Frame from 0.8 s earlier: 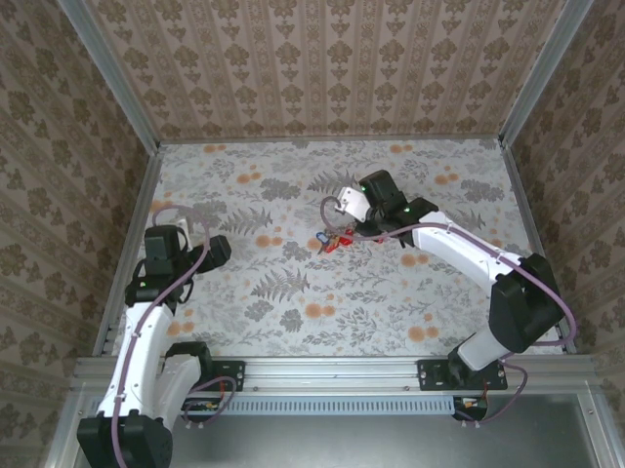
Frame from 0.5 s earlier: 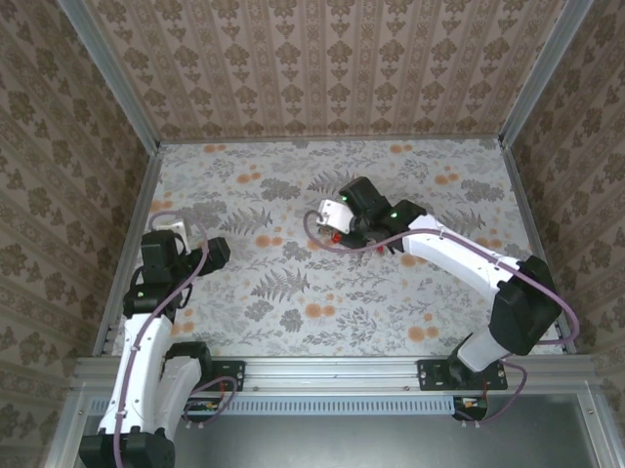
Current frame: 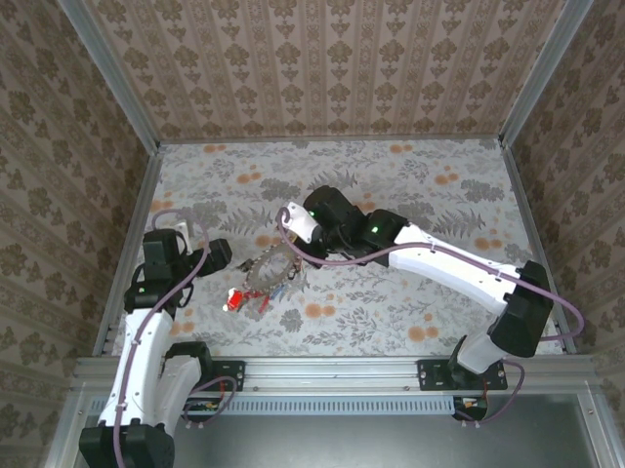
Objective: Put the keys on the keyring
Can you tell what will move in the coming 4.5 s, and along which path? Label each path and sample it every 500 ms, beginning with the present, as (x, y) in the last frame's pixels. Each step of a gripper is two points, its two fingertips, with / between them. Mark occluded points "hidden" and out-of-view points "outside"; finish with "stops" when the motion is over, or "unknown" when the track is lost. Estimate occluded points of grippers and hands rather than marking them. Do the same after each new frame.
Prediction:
large keyring with tagged keys: (273, 269) (328, 261) (329, 277) (327, 288) stops
robot's left gripper: (190, 257)/(223, 247) (191, 256)/(223, 245) (192, 261)/(224, 250) (192, 260)/(224, 248) (191, 246)/(225, 242) (193, 222)/(232, 230) (193, 234)/(227, 238) (198, 226)/(230, 229) (193, 220)/(226, 222) (193, 221)/(226, 222)
robot's right gripper: (295, 242)/(295, 241) (316, 265)/(316, 264) (331, 293)/(331, 292) (336, 326)/(336, 316) (338, 287)/(341, 264) (409, 217)/(451, 203) (415, 235)/(449, 231) (411, 218)/(443, 214) (417, 215)/(450, 214) (417, 215)/(450, 215)

